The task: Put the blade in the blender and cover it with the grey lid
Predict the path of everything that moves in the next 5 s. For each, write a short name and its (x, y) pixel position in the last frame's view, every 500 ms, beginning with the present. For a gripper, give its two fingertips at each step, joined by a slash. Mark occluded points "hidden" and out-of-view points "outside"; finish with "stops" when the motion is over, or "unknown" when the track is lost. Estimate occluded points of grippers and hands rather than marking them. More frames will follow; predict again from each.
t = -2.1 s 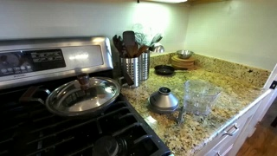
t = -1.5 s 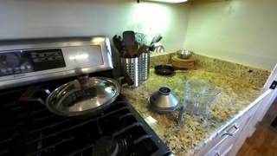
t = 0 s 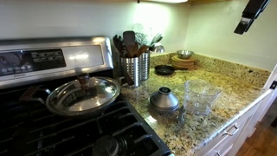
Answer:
gripper: (242, 31)/(238, 33) (242, 30)/(238, 33) (224, 47)/(220, 52) (202, 70)/(198, 79) (200, 73)/(196, 82) (196, 82)/(193, 93) (188, 96)/(186, 103) (184, 101)/(182, 108) (185, 101)/(181, 112) (183, 107)/(181, 115) (183, 108)/(181, 116)

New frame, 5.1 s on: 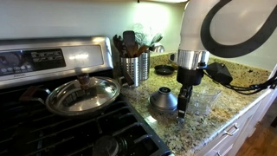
grey blender blade: (180, 117) (180, 118) (179, 116) (178, 106) (188, 84) (198, 78) (208, 77) (208, 78) (206, 82) (204, 86) (202, 90)
gripper: (184, 109)/(181, 117) (183, 112)/(181, 116) (182, 112)/(180, 116) (180, 102)/(178, 105) (191, 79)/(189, 81) (205, 71)/(203, 72) (212, 74)/(210, 75) (212, 74)/(209, 75) (210, 80)/(207, 81) (204, 82)/(201, 82) (206, 88)/(203, 89)

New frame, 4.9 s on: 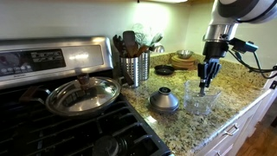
grey blender blade: (202, 90) (201, 92) (200, 94) (200, 95) (201, 96) stops
gripper: (206, 87)/(202, 88) (205, 90)/(202, 91) (204, 91)/(200, 92) (204, 94)/(200, 94) (203, 95)/(199, 95) (207, 98)/(200, 99) (210, 91)/(201, 94) (209, 81)/(200, 83) (201, 72)/(196, 75) (190, 70)/(183, 77) (187, 71)/(180, 78)

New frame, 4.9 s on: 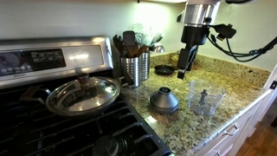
grey conical lid: (164, 100) (164, 100) (164, 100) (164, 100) (164, 101) (164, 102) (163, 101) (165, 92) (170, 77) (183, 71) (198, 75)
gripper: (187, 71)/(180, 78) (183, 73)/(177, 81) (173, 77)/(166, 83) (166, 83)/(160, 88) (166, 88)/(160, 94) (166, 90)/(161, 95) (164, 90)/(160, 94) (166, 81)/(162, 86) (171, 65)/(167, 69) (184, 57)/(180, 60) (201, 64)/(196, 68)

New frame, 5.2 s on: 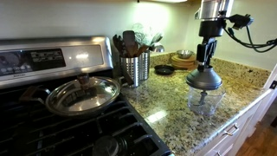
grey conical lid: (204, 78) (207, 81) (205, 80) (207, 81) (208, 82) (207, 81) (207, 81) (207, 82) (206, 82) (206, 83) (207, 85)
gripper: (206, 67)/(201, 71) (210, 69)/(205, 73) (208, 68)/(203, 72) (210, 69)/(205, 73) (212, 70)/(207, 74) (210, 68)/(204, 72) (210, 68)/(204, 72) (212, 70)/(206, 74) (210, 70)/(204, 74) (210, 70)/(204, 74) (212, 72)/(205, 76)

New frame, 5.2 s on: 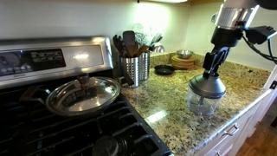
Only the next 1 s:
gripper: (212, 73)/(206, 77) (213, 74)/(205, 78) (211, 67)/(201, 73)

